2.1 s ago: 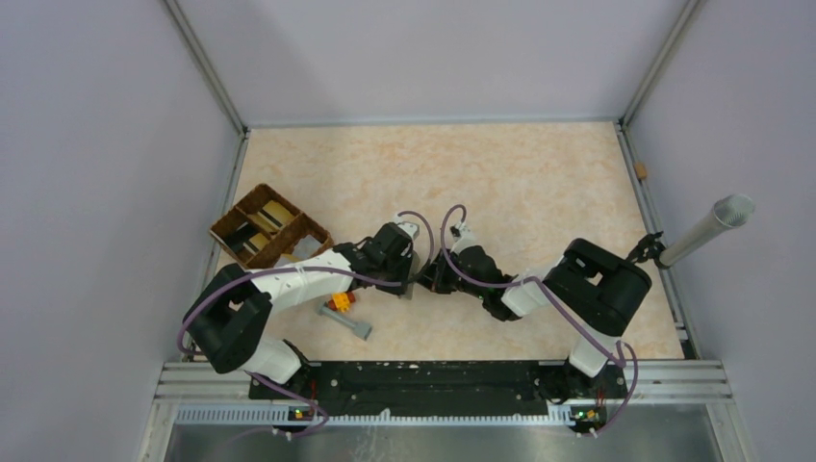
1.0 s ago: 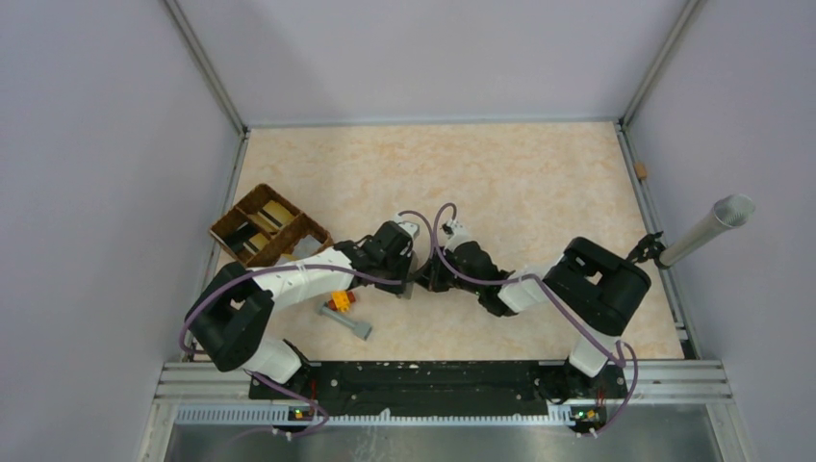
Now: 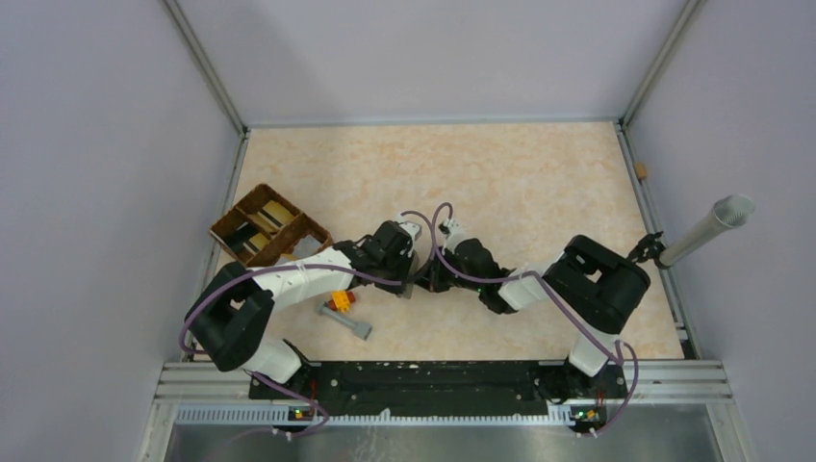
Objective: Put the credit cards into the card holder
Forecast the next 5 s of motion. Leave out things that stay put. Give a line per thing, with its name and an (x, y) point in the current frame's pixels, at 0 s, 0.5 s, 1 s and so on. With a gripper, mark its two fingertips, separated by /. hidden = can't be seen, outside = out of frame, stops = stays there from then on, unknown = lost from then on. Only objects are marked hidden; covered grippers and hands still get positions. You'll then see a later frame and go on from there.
grey card holder: (402, 274) (403, 274) (406, 276) (410, 279) (413, 283) (421, 277) (430, 268) stops
robot's left gripper: (403, 289)/(406, 290) (404, 289)/(408, 291) (405, 289)/(409, 291) (411, 293)/(414, 294) (410, 305)/(413, 305) (426, 284)/(427, 285) stops
robot's right gripper: (410, 277)/(410, 277) (412, 276)/(412, 276) (412, 275)/(412, 275) (418, 267)/(420, 267) (441, 276)/(454, 271) (448, 278)/(453, 269) (446, 277)/(446, 272) (443, 274)/(443, 270) (438, 271)/(439, 268) (435, 272)/(436, 267) (430, 271)/(432, 268)

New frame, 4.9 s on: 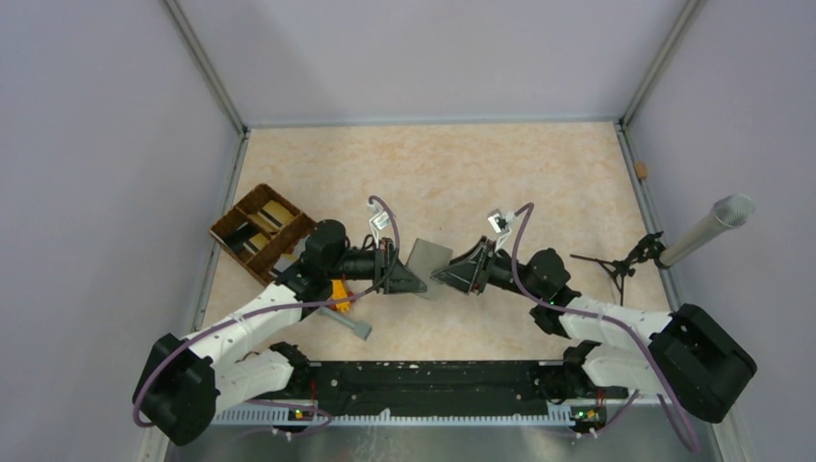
grey card holder: (426, 268) (426, 272) (427, 277) (419, 278) (411, 279) (408, 285) (407, 291) stops
robot's left gripper: (426, 286)/(427, 287) (424, 283)/(425, 285) (416, 279)/(423, 290) (422, 284)/(422, 284) (409, 267)/(409, 267) (405, 288)/(406, 287) (406, 296)/(407, 295) stops
robot's right gripper: (432, 273)/(433, 269) (430, 268)/(431, 268) (436, 276)/(436, 275) (433, 278)/(439, 269) (432, 278)/(449, 273) (419, 298)/(438, 293) (408, 299)/(425, 295) (404, 304)/(422, 301) (404, 305)/(422, 301) (411, 284)/(428, 282) (410, 290)/(421, 288)

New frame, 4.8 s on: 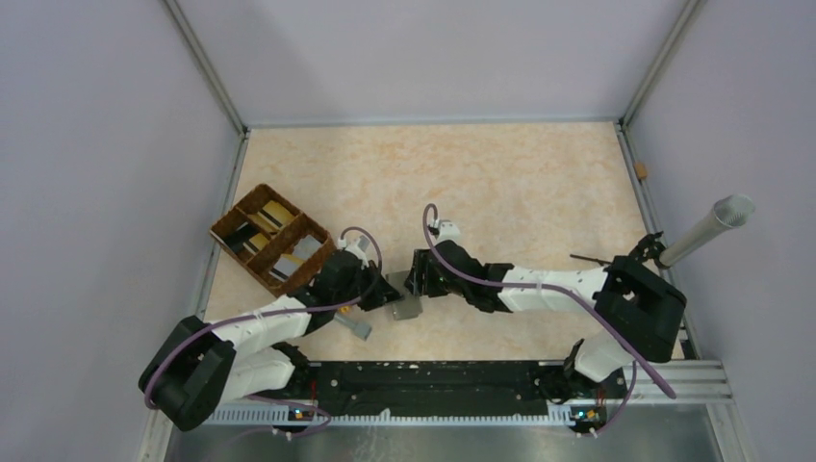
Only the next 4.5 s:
robot's left gripper: (402, 297)/(402, 297) (401, 297)/(402, 297) (401, 297)/(402, 297) (401, 297)/(401, 297) (401, 297)/(401, 297) (400, 298)/(400, 298) (399, 298)/(400, 298) (402, 294)/(403, 293) (368, 263)/(398, 256) (286, 218)/(320, 204)
robot's right gripper: (406, 283)/(421, 281) (411, 289)/(418, 288) (414, 288)/(414, 288) (409, 290)/(409, 290) (408, 290)/(408, 290) (405, 291)/(405, 291) (401, 288)/(401, 288) (404, 286)/(413, 284) (461, 235)/(486, 237) (530, 211)/(567, 217)

